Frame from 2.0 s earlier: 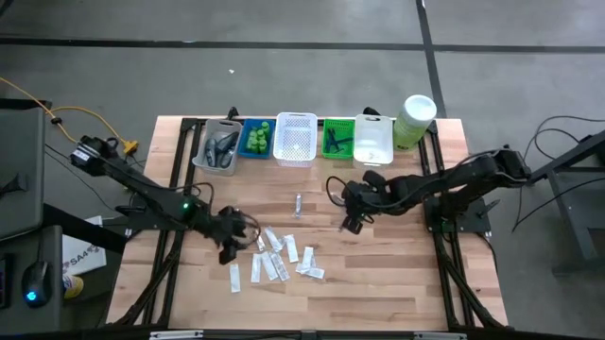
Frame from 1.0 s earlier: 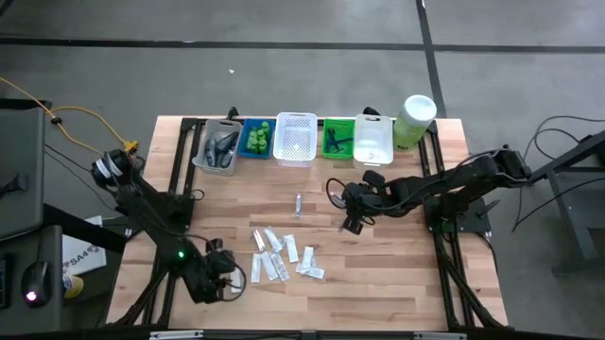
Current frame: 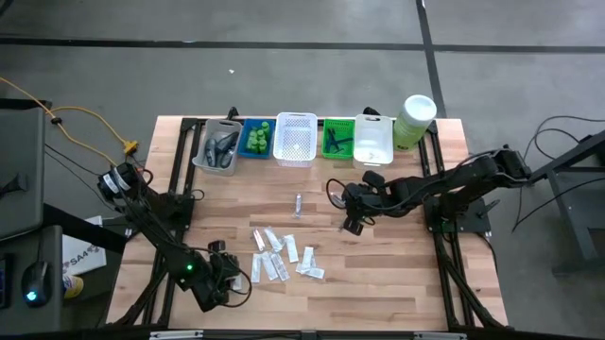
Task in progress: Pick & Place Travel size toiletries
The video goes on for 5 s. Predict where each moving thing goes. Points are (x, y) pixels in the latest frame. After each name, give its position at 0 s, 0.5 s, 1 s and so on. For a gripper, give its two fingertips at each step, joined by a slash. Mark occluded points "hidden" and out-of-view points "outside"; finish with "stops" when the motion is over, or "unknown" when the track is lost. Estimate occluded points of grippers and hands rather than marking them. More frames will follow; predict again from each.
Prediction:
white toiletry packet: (235, 278) (241, 277) (246, 277) (255, 263) (278, 242) (287, 235) (288, 235) (289, 234) (303, 218) (355, 179) (368, 160)
robot's left gripper: (233, 266)/(234, 279) (237, 265)/(238, 277) (238, 271)/(238, 271) (250, 257)/(250, 257) (281, 236)/(281, 236) (288, 229)/(288, 229) (290, 230)/(290, 230) (291, 232)/(291, 232) (285, 222)/(286, 233) (270, 215)/(272, 224) (270, 216)/(272, 226)
robot's right gripper: (345, 206)/(349, 198) (345, 206)/(349, 198) (345, 208)/(349, 200) (325, 234)/(326, 225) (306, 239)/(307, 229) (293, 236)/(296, 219) (291, 235)/(293, 220) (293, 231)/(293, 230) (299, 220)/(299, 220) (352, 155)/(352, 155) (375, 142)/(375, 142)

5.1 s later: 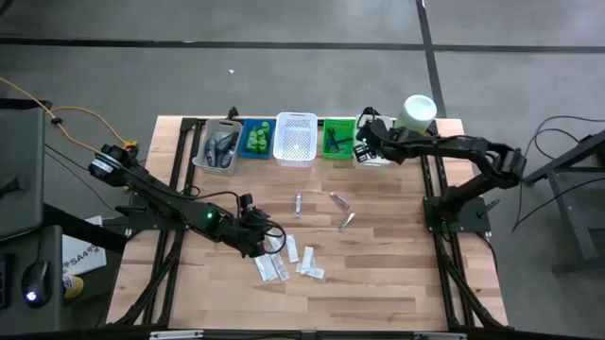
robot's right gripper: (374, 143)/(376, 142) (369, 145)/(381, 140) (373, 139)/(386, 134) (368, 144)/(381, 138) (347, 181)/(355, 169) (327, 239)/(329, 223) (321, 269)/(326, 258) (323, 273)/(331, 267) (316, 276)/(325, 274) stops

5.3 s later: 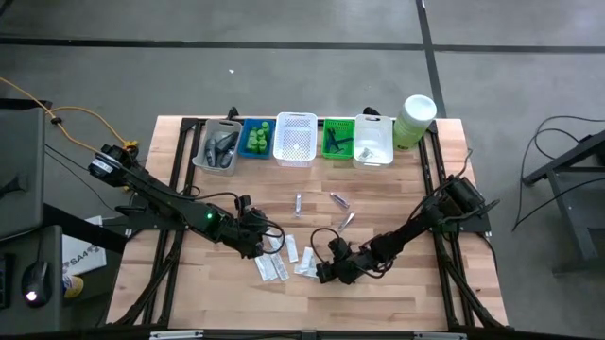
white toiletry packet: (308, 271) (309, 272) (317, 273) (333, 259) (354, 229) hidden hidden (376, 156) (378, 154) stops
robot's right gripper: (318, 275)/(321, 274) (319, 274)/(320, 274) (321, 276)/(321, 276) (333, 267)/(333, 267) (351, 221)/(351, 221) (369, 168)/(369, 168) (383, 147)/(383, 147) (379, 145)/(380, 145) (374, 147)/(386, 142) (367, 151)/(379, 145) (343, 195)/(351, 184)

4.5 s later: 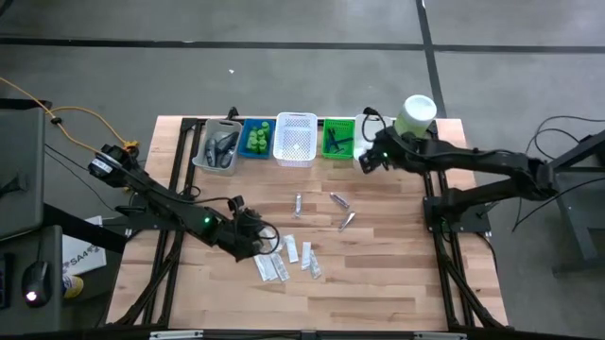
clear toiletry packet: (273, 239) (273, 239) (273, 239) (273, 239) hidden hidden hidden (290, 232) (292, 232) (295, 230) (297, 229)
robot's left gripper: (262, 217)/(265, 226) (260, 221)/(263, 229) (267, 223)/(271, 233) (266, 224)/(271, 234) (265, 227)/(271, 238) (261, 232)/(265, 238) (263, 230)/(263, 230) (277, 219)/(277, 219) (286, 220)/(286, 220) (293, 220)/(293, 220) (295, 221)/(295, 221)
robot's right gripper: (367, 151)/(379, 145) (343, 195)/(351, 184) (336, 215)/(342, 202) (335, 215)/(342, 202) (336, 215)/(342, 202) (336, 216)/(342, 203) (331, 223)/(337, 210) (301, 233)/(307, 223) (294, 231)/(301, 224) (292, 231)/(299, 224) (295, 230)/(297, 227)

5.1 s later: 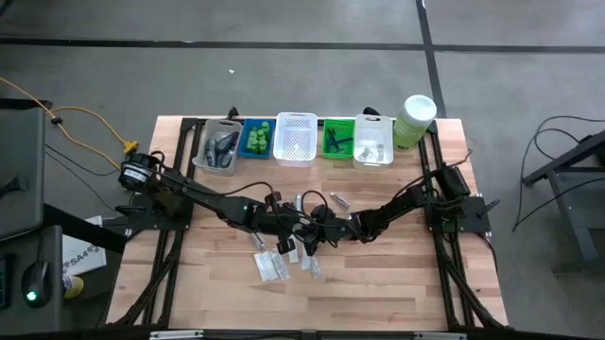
clear toiletry packet: (298, 229) (297, 228) (301, 226) (330, 207) (364, 178) (370, 162) (372, 154) stops
robot's left gripper: (296, 222)/(296, 222) (296, 222)/(297, 226) (290, 212)/(293, 223) (273, 205)/(277, 216) (265, 204)/(270, 214) (263, 210)/(268, 221) (252, 211)/(257, 221) (249, 222)/(254, 233) (255, 250)/(259, 261) stops
robot's right gripper: (295, 231)/(296, 229) (295, 233)/(295, 233) (299, 228)/(299, 228) (321, 200)/(321, 200) (373, 152)/(373, 152) (377, 147)/(379, 146) (362, 159)/(372, 155) (339, 209)/(343, 199) (337, 237)/(339, 225) stops

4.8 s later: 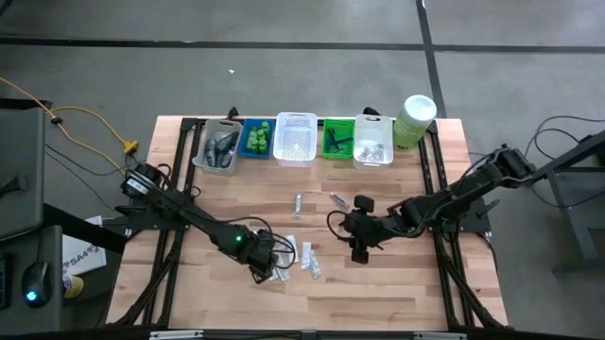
robot's left gripper: (256, 253)/(261, 262) (249, 254)/(254, 263) (248, 258)/(249, 260) (247, 243)/(247, 243) (272, 219)/(272, 219) (281, 212)/(281, 212) (284, 213)/(284, 213) (284, 217)/(285, 219) (270, 202)/(276, 216) (257, 201)/(265, 214) (245, 205)/(252, 217)
robot's right gripper: (338, 238)/(339, 226) (338, 238)/(339, 226) (338, 238)/(339, 226) (331, 239)/(333, 228) (298, 235)/(302, 224) (290, 229)/(294, 218) (288, 226)/(292, 216) (290, 224)/(290, 224) (306, 193)/(306, 193) (367, 146)/(367, 146) (372, 147)/(378, 144)

